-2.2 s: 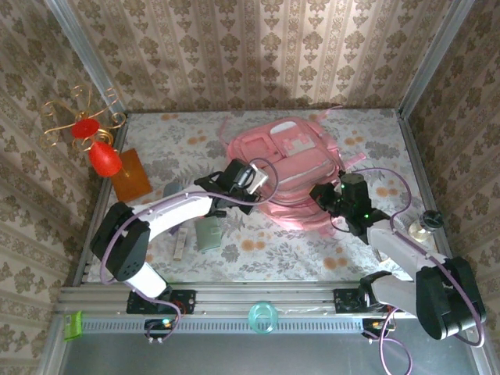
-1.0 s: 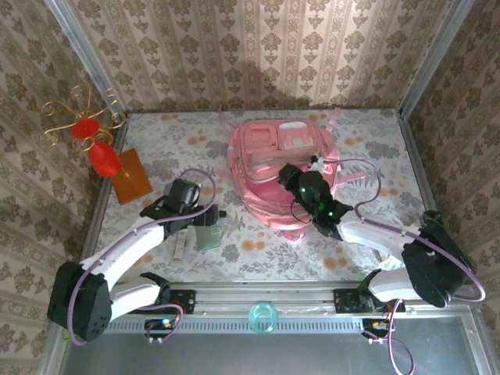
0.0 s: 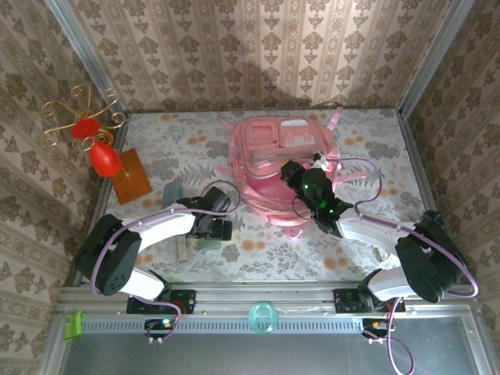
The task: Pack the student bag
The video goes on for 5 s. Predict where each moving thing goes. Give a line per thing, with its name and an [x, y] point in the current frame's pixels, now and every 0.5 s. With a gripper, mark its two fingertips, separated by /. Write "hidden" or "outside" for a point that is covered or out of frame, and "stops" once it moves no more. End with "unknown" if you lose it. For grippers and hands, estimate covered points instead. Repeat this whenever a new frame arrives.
pink backpack: [284, 169] [284, 168] [281, 168] [280, 169] [277, 169] [275, 169] [275, 167] [275, 167] [276, 166] [273, 167] [271, 168]
green wallet: [209, 234] [224, 221] [246, 193] [261, 173] [262, 167] [262, 165] [264, 164] [264, 164] [263, 163] [262, 162] hidden
light blue glasses case: [171, 203] [171, 203] [171, 203] [171, 203] hidden hidden [172, 203] [185, 193] [224, 184] [262, 177] [274, 166]
robot's left gripper: [199, 231]/[225, 233] [216, 220]/[233, 220] [248, 180]/[261, 176] [249, 170]/[261, 158] [246, 171]/[261, 158] [164, 185]/[191, 176] [160, 205]/[184, 198] [167, 198]/[182, 193] [222, 190]/[236, 187] [262, 173]/[273, 167] [271, 159]/[286, 150]
robot's right gripper: [287, 163]/[287, 163] [286, 162]/[286, 163] [278, 146]/[278, 146] [272, 137]/[272, 137] [273, 136]/[273, 136] [279, 146]/[279, 146] [280, 143]/[280, 144] [279, 144]/[279, 144] [275, 136]/[276, 136] [267, 128]/[267, 128] [264, 126]/[264, 127]

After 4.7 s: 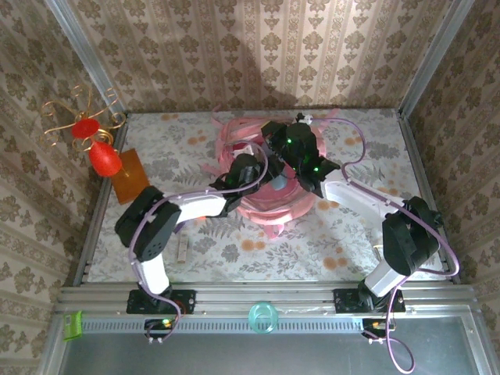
pink backpack: [271, 168] [271, 168] [277, 167] [288, 165] [293, 164] [294, 163] [294, 163] [290, 163] [286, 166] stops
robot's left gripper: [270, 166]/[281, 159] [269, 158]/[285, 149] [254, 179]/[271, 176] [220, 175]/[241, 175] [225, 162]/[246, 161] [236, 159]/[250, 155] [242, 158]/[249, 155] [244, 162]/[244, 162] [236, 173]/[236, 173] stops
robot's right gripper: [264, 126]/[264, 126] [264, 126]/[264, 126] [282, 139]/[282, 139] [316, 181]/[317, 182] [328, 173]/[338, 177] [310, 176]/[320, 179] [311, 182]/[321, 185] [312, 180]/[322, 182] [289, 176]/[303, 176] [302, 179]/[314, 181] [312, 160]/[325, 161]

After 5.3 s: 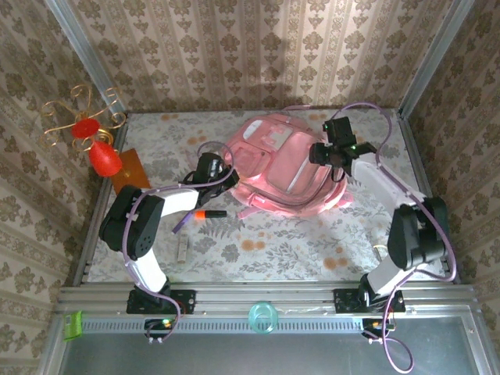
robot's left gripper: [237, 175]/[237, 175] [237, 175]/[237, 175] [237, 174]/[237, 174] [237, 174]/[237, 174] [237, 174]/[238, 174] [237, 175]/[238, 174] [236, 174]/[237, 174] [233, 176]/[234, 176] [234, 177]/[235, 176] [235, 176]/[235, 176] [218, 171]/[219, 171]
robot's right gripper: [314, 155]/[328, 156] [257, 191]/[265, 191] [245, 202]/[252, 204] [243, 195]/[250, 198] [248, 192]/[252, 196] [252, 193]/[253, 194] [264, 198]/[264, 198] [283, 198]/[283, 198] [284, 199]/[284, 199] [295, 201]/[295, 201] [318, 201]/[318, 201]

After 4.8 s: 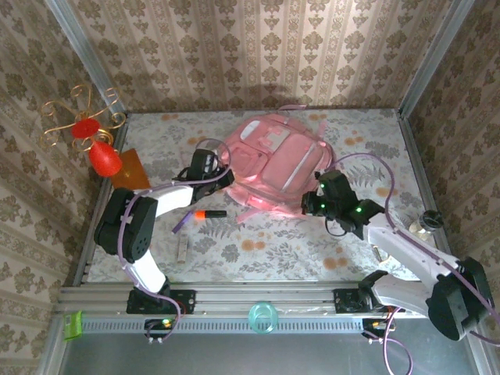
robot's left gripper: [231, 174]/[231, 174] [218, 171]/[218, 171] [219, 171]/[220, 171] [222, 173]/[222, 173] stops
robot's right gripper: [304, 200]/[304, 200] [286, 205]/[292, 205] [246, 212]/[259, 212] [257, 209]/[272, 209] [267, 208]/[277, 209] [270, 211]/[277, 211] [268, 215]/[276, 215] [274, 214]/[276, 214] [272, 217]/[280, 216] [273, 219]/[277, 219] [277, 217]/[279, 217]

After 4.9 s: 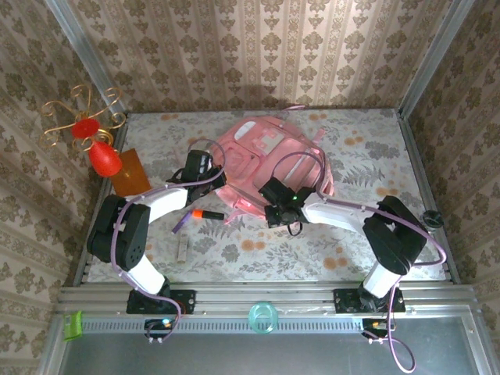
pink backpack: [273, 169] [273, 169] [273, 169] [273, 169] [271, 170] [268, 170] [266, 171] [264, 173] stops
robot's left gripper: [222, 175]/[222, 174] [222, 175]/[222, 175] [222, 176]/[222, 175] [222, 175]/[222, 175] [220, 175]/[220, 175] [219, 174]/[219, 174] [203, 158]/[217, 156] [259, 188]/[265, 202] [272, 197]/[273, 208] [273, 202]/[273, 203] [267, 201]/[267, 202]
robot's right gripper: [276, 218]/[278, 217] [282, 215]/[282, 215] [280, 218]/[282, 218] [281, 218]/[282, 218] [294, 216]/[294, 216] [305, 208]/[305, 208] [288, 210]/[288, 209] [284, 209]/[284, 209] [280, 207]/[280, 207] [280, 208]/[281, 208] [292, 205]/[292, 205]

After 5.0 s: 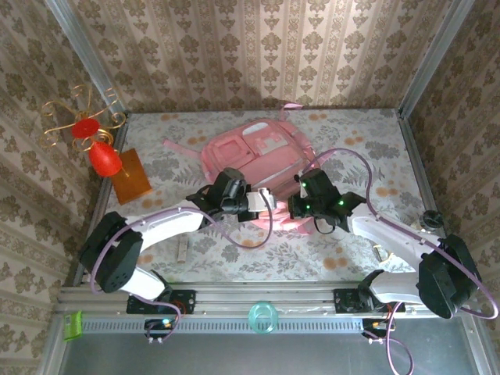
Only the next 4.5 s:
pink backpack: [262, 173] [265, 174] [267, 175] [269, 176] [269, 176] [269, 175] [270, 176] [269, 175] [266, 174] [286, 169]
robot's left gripper: [267, 201]/[267, 202] [253, 195]/[253, 195] [261, 190]/[264, 204] [276, 195]/[276, 206] [276, 200]/[276, 200] [269, 196]/[269, 197] [256, 192]/[257, 192] [252, 192]/[252, 192] [251, 191]/[251, 192] [239, 162]/[241, 170]
robot's right gripper: [292, 205]/[292, 205] [305, 196]/[305, 196] [286, 205]/[287, 205] [283, 206]/[284, 206] [285, 206]/[285, 206] [298, 198]/[298, 198] [308, 190]/[309, 190] [315, 183]/[315, 183] [312, 180]/[312, 180] [305, 193]/[305, 193]

